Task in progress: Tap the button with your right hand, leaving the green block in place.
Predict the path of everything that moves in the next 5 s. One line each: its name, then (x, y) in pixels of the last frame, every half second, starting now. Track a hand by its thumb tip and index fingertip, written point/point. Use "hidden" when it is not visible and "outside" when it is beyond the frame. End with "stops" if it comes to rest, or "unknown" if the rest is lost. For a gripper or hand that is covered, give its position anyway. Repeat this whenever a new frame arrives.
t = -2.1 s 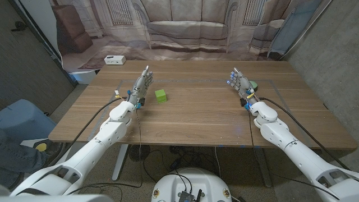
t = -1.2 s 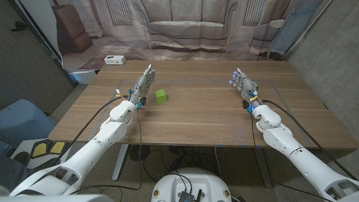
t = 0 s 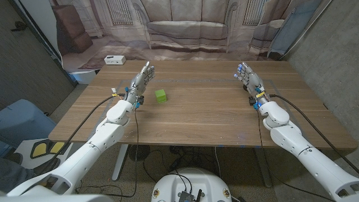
right robot hand: (243, 62)/(239, 66) (246, 59)/(242, 62) (249, 58)/(245, 60) (251, 57)/(249, 60) (251, 58)/(251, 59) (250, 59)/(254, 57) (249, 61)/(255, 58) (248, 63)/(255, 60) (246, 65)/(255, 62) (245, 67)/(255, 63) (245, 69)/(255, 63)

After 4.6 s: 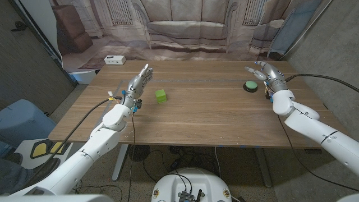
right robot hand: (245, 68)/(255, 63) (246, 70)/(255, 64) (246, 72)/(255, 64) (246, 74)/(255, 66) (244, 76)/(253, 69) (243, 78)/(250, 70) (242, 80)/(250, 73) (241, 82)/(250, 75) (241, 84)/(249, 78) (241, 86)/(248, 80) (240, 87)/(248, 82)

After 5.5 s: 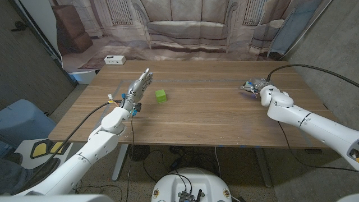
right robot hand: (240, 88)/(247, 82) (240, 88)/(247, 82) (240, 88)/(247, 82) (240, 88)/(247, 82) (240, 88)/(247, 82) (240, 87)/(248, 82) (241, 85)/(249, 79) (241, 82)/(249, 76) (240, 79)/(248, 74) (239, 77)/(247, 71) (237, 74)/(246, 69)

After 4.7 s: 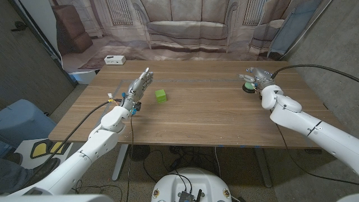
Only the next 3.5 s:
right robot hand: (239, 76)/(247, 70) (237, 73)/(245, 68) (235, 71)/(243, 67) (234, 69)/(241, 66) (234, 67)/(240, 66) (235, 66)/(239, 67) (237, 64)/(238, 67) (239, 63)/(236, 67)

